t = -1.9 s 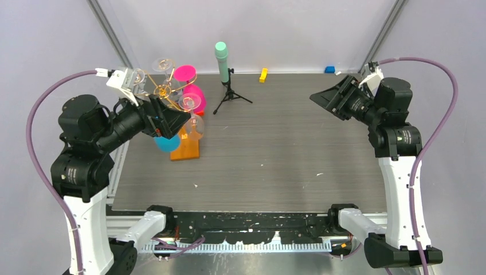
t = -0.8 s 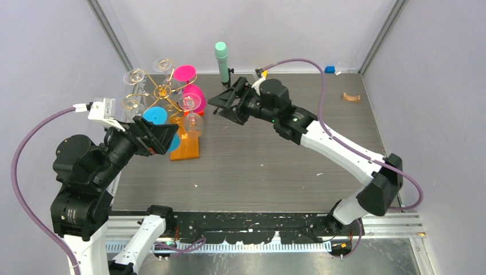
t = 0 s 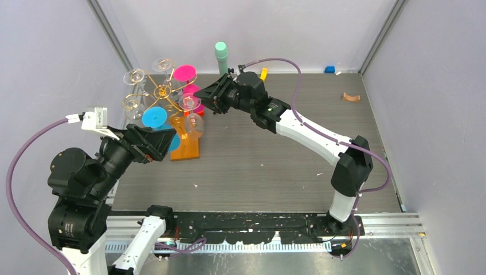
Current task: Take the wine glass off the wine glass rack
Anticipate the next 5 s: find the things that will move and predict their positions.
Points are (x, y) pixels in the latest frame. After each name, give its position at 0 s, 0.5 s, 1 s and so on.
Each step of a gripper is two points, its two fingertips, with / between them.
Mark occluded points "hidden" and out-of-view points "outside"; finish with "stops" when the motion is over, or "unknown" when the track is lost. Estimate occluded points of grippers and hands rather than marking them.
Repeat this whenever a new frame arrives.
clear wine glass: (193, 118) (193, 118) (196, 116) (195, 116) (194, 118) (188, 117) (185, 111) (195, 107) (208, 108) (222, 114) (232, 123)
robot's left gripper: (152, 126)/(175, 126) (151, 128)/(173, 129) (150, 128)/(173, 128) (150, 128)/(173, 127) (150, 127)/(173, 125) (148, 126)/(172, 125) (148, 127)/(171, 126) (154, 129)/(177, 130) (172, 126)/(191, 130) (185, 114)/(201, 127) (208, 100)/(216, 118)
robot's right gripper: (195, 95)/(199, 101) (195, 100)/(195, 101) (197, 100)/(197, 100) (198, 100)/(198, 100) (193, 101)/(193, 101) (188, 103)/(188, 103) (185, 97)/(185, 97) (193, 89)/(193, 90) (210, 90)/(210, 90) (228, 99)/(228, 99) (242, 104)/(242, 104)

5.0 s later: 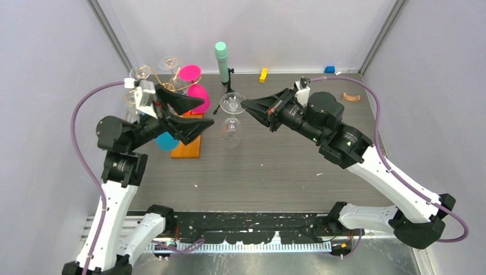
clear wine glass: (232, 123) (230, 128) (231, 129) (229, 122) (219, 107) (215, 98) (214, 97) (216, 95) (227, 90) (263, 89) (285, 98)
robot's left gripper: (205, 100)/(214, 118) (236, 111)/(241, 125) (242, 118)/(242, 119) (239, 109)/(240, 110) (219, 84)/(220, 84) (209, 81)/(209, 80) (212, 81)/(212, 80) (206, 83)/(205, 82) (204, 95)/(200, 84) (199, 105)/(203, 100) (185, 109)/(202, 114)
robot's right gripper: (242, 104)/(242, 104) (241, 106)/(241, 106) (242, 105)/(242, 105) (250, 96)/(251, 114) (260, 108)/(263, 122) (246, 109)/(247, 121) (237, 109)/(237, 115) (231, 106)/(231, 106) (241, 97)/(241, 98) (274, 94)/(275, 94) (287, 99)/(288, 99)

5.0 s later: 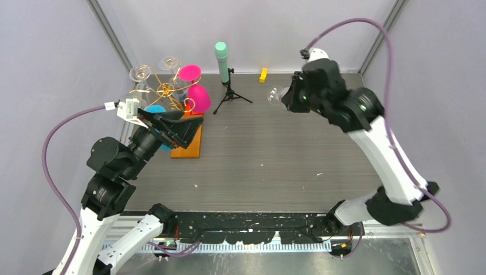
clear wine glass: (286, 97) (280, 124) (276, 124) (273, 120) stops
robot's left gripper: (184, 110)/(203, 115) (185, 121)/(206, 130) (179, 127)/(202, 139) (141, 126)/(170, 132) (132, 124)/(162, 122) (143, 122)/(173, 118) (148, 105)/(176, 99) (137, 103)/(155, 88) (138, 118)/(155, 104) (144, 124)/(153, 114) (145, 119)/(145, 119)
robot's right gripper: (286, 99)/(287, 99) (276, 119)/(277, 119) (270, 117)/(271, 117) (266, 107)/(275, 106) (270, 100)/(280, 101) (277, 113)/(287, 115) (279, 121)/(288, 122) (280, 123)/(289, 124) (280, 129)/(289, 130) stops

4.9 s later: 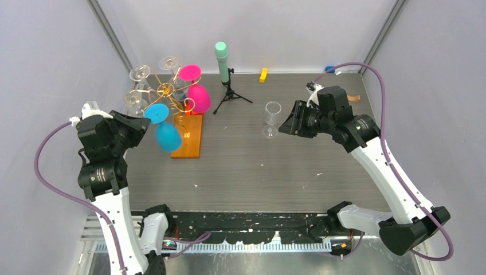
blue wine glass: (165, 129) (165, 129) (165, 129) (164, 129) (157, 127) (151, 126) (148, 122) (157, 115) (165, 118) (176, 124) (195, 126)
robot's left gripper: (146, 121)/(148, 118) (140, 116)/(141, 115) (144, 129)/(151, 115) (149, 123)/(153, 114) (148, 120)/(150, 117) (146, 115)/(146, 114) (143, 109)/(143, 108) (154, 101)/(154, 101) (160, 107)/(160, 106) (172, 117)/(172, 117) (181, 117)/(181, 116)
robot's right gripper: (280, 129)/(289, 131) (281, 129)/(289, 131) (282, 129)/(289, 131) (282, 129)/(289, 130) (282, 129)/(290, 130) (282, 129)/(290, 130) (283, 129)/(290, 130) (282, 128)/(291, 130) (281, 130)/(293, 132) (266, 136)/(277, 141) (240, 137)/(245, 141)

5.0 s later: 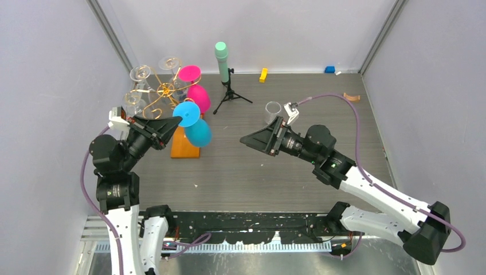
blue wine glass: (194, 126) (201, 121) (205, 117) (230, 103) (256, 89) (309, 91) (312, 113) (307, 125) (304, 123) stops
robot's left gripper: (180, 117)/(180, 116) (183, 110)/(183, 110) (180, 108)/(179, 107) (179, 109)/(176, 107) (181, 117)/(170, 103) (181, 112)/(180, 101) (180, 119)/(184, 110) (171, 122)/(183, 118) (161, 119)/(178, 114) (144, 104)/(167, 93) (113, 110)/(135, 91)
robot's right gripper: (242, 138)/(248, 142) (227, 134)/(233, 140) (223, 130)/(222, 132) (228, 127)/(228, 127) (251, 106)/(251, 106) (299, 97)/(299, 97) (309, 121)/(309, 121) (298, 120)/(298, 120) (293, 117)/(298, 117) (290, 105)/(300, 106) (289, 109)/(296, 112)

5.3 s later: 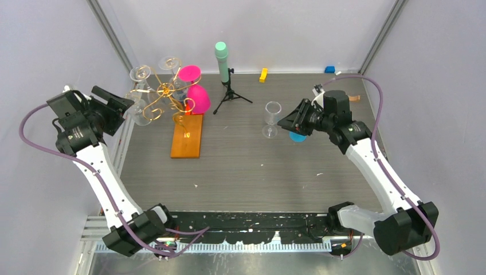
robot's left gripper: (123, 118)/(131, 101) (129, 108)/(131, 97) (127, 104)/(128, 97) (126, 103)/(126, 101) (126, 102)/(126, 100) (125, 101)/(126, 99) (121, 100)/(121, 98) (120, 96)/(119, 95) (125, 92)/(125, 91) (131, 92)/(131, 91) (137, 99)/(137, 97)
robot's right gripper: (279, 123)/(283, 125) (278, 131)/(281, 133) (279, 133)/(282, 135) (278, 133)/(280, 134) stops

